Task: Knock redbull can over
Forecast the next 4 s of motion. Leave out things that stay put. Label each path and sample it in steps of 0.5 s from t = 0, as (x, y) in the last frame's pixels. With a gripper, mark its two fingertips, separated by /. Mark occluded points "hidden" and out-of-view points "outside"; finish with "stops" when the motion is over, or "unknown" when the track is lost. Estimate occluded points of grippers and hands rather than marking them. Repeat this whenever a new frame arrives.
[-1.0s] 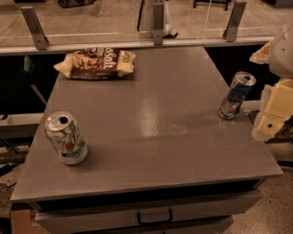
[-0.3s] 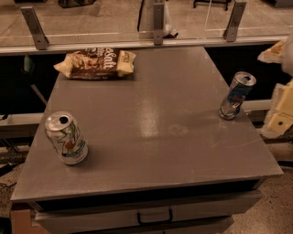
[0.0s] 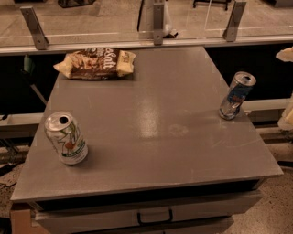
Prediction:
blue and silver Red Bull can: (237, 96) (237, 96) (237, 96) (237, 96) (227, 96) (213, 98) (182, 99) (180, 105) (180, 105)
robot gripper: (277, 56)/(282, 126) (283, 63)/(286, 122) (269, 73)/(274, 122) (247, 73)/(257, 120) (223, 67)/(238, 115) (198, 59)/(218, 107) (177, 56)/(201, 103) (193, 53)/(213, 98) (235, 49)/(244, 94)

